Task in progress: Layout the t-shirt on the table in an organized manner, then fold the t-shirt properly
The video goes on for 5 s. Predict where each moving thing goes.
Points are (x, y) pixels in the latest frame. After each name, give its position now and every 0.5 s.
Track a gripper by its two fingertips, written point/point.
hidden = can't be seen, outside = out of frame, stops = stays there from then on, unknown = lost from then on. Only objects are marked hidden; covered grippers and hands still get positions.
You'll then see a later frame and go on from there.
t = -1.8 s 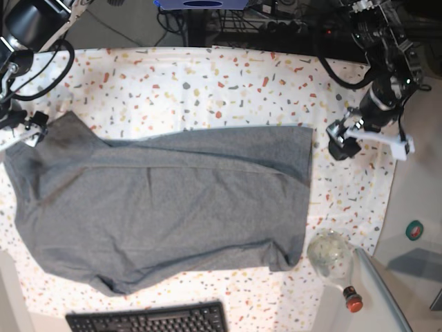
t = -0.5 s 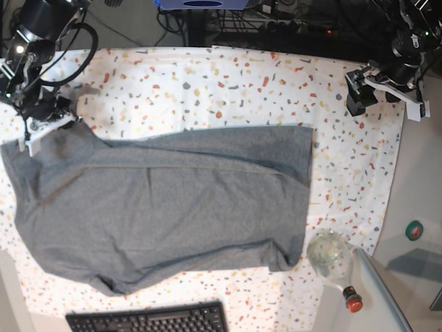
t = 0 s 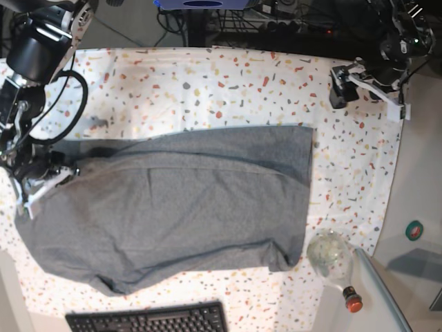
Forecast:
robot's left gripper: (376, 99)/(341, 108) (347, 81)/(311, 87) (354, 91)/(318, 99) (354, 92)/(318, 100) (356, 92)/(320, 100) (355, 91)/(319, 98) (354, 117)/(318, 125) (331, 126)/(296, 136) (306, 137)/(298, 140) (331, 160)/(330, 160) (332, 150)/(331, 150)
robot's right gripper: (65, 178)/(65, 178) (84, 213)/(59, 206) (35, 150)/(16, 135) (17, 128)/(8, 113) (10, 161)/(2, 138) (20, 155)/(20, 154) (20, 155)/(20, 154) (21, 155)/(21, 154) (21, 155)/(21, 154) outside outside

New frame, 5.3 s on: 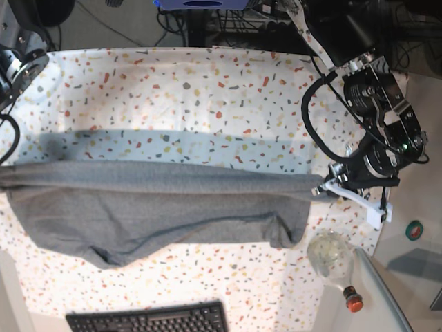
grey t-shirt: (155, 206) (148, 285) (90, 324) (130, 208) (151, 167) (158, 153) (162, 144) (162, 144) (162, 144) (164, 143) (168, 142)
robot's left gripper: (334, 194)/(333, 195) outside outside (280, 177)/(279, 178) (314, 112)/(313, 112) (331, 76)/(330, 77) (332, 72)/(331, 73) (382, 60)/(358, 81) (378, 68)/(378, 68) stops
robot's right gripper: outside outside outside outside outside (4, 87)/(3, 87) (7, 80)/(6, 80) outside (9, 166)/outside (11, 162)/(10, 161) (21, 133)/(19, 132)

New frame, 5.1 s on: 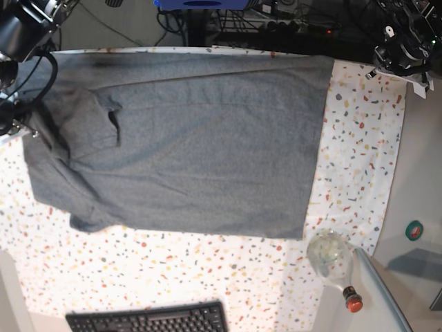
robot's left gripper: (381, 69)/(381, 69) (383, 68)/(383, 68) (383, 66)/(383, 66) (383, 66)/(382, 66) (367, 110)/(366, 110) (341, 159)/(311, 171) (324, 164)/(308, 169) (314, 164)/(313, 164) (335, 143)/(335, 143) (344, 162)/(309, 175) (315, 181)/(284, 191)
robot's right gripper: (24, 125)/(22, 124) (22, 185)/(0, 170) (43, 178)/(20, 165) (33, 175)/(31, 175) (18, 203)/(17, 203) (9, 212)/(8, 212) (10, 212)/(9, 212) (10, 212)/(9, 211) (10, 212)/(9, 211) (10, 212)/(9, 211) (15, 211)/(14, 211)

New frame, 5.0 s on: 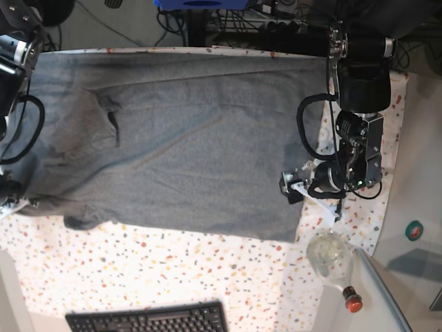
grey t-shirt: (160, 142) (160, 140) (159, 130) (159, 126) (159, 126) (159, 126) (159, 126) (159, 129) (164, 145) (164, 142) (159, 134)
robot's left gripper: (315, 181)/(284, 191) (302, 173)/(301, 173) (316, 135)/(315, 136) (342, 128)/(313, 138) (337, 173)/(312, 188) (329, 177)/(304, 189) (322, 180)/(306, 186) (305, 203)/(304, 204) (310, 243)/(309, 243) (325, 253)/(324, 253) (303, 195)/(302, 196)
robot's right gripper: (15, 211)/(14, 211) (15, 209)/(14, 208) (16, 209)/(15, 208) (16, 209)/(15, 208) (16, 209)/(15, 209) (16, 209)/(15, 208) (16, 209)/(15, 209) (23, 212)/(22, 212) (28, 236)/(27, 236) (29, 218)/(27, 218) (25, 212)/(23, 212)

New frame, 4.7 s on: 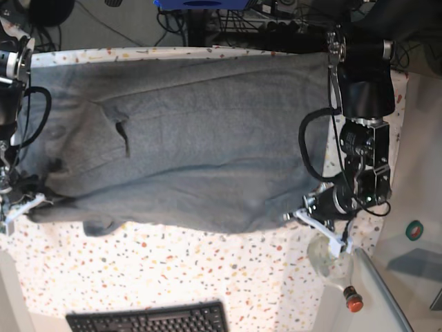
grey t-shirt: (163, 141) (157, 129) (158, 120) (160, 116) (162, 114) (163, 113) stops
robot's left gripper: (307, 225)/(306, 226) (320, 177)/(319, 178) (338, 156)/(337, 156) (344, 152)/(343, 153) (340, 130)/(339, 130) (344, 128)/(340, 129) (405, 115)/(380, 134) (428, 94)/(423, 99) (423, 84)/(423, 84) (422, 81)/(422, 81) (411, 91)/(411, 91)
robot's right gripper: (29, 218)/(28, 217) (20, 206)/(19, 205) (22, 181)/(21, 181) (18, 166)/(16, 166) (15, 153)/(14, 153) (16, 149)/outside (14, 172)/outside (54, 202)/(36, 196) (53, 192)/(45, 189) (43, 187)/(43, 187) (44, 135)/(43, 134)

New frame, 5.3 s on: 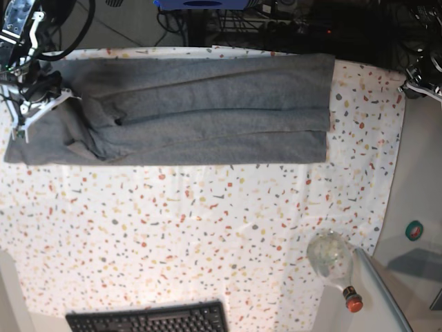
robot's left gripper: (411, 97)/(411, 97) (411, 97)/(411, 97) (410, 96)/(410, 96) (410, 96)/(410, 96) (406, 91)/(406, 91) (405, 91)/(405, 92) (385, 111)/(384, 111) (376, 117)/(350, 122) (353, 114)/(327, 122) (331, 118)/(305, 125) (333, 140)/(331, 140)
robot's right gripper: (52, 112)/(51, 112) (68, 101)/(61, 99) (61, 131)/(60, 131) (98, 134)/(98, 134) (80, 151)/(80, 151) (66, 162)/(66, 161) (78, 112)/(78, 112) (59, 124)/(58, 124) (58, 126)/(58, 126) (58, 122)/(58, 122) (58, 122)/(58, 122)

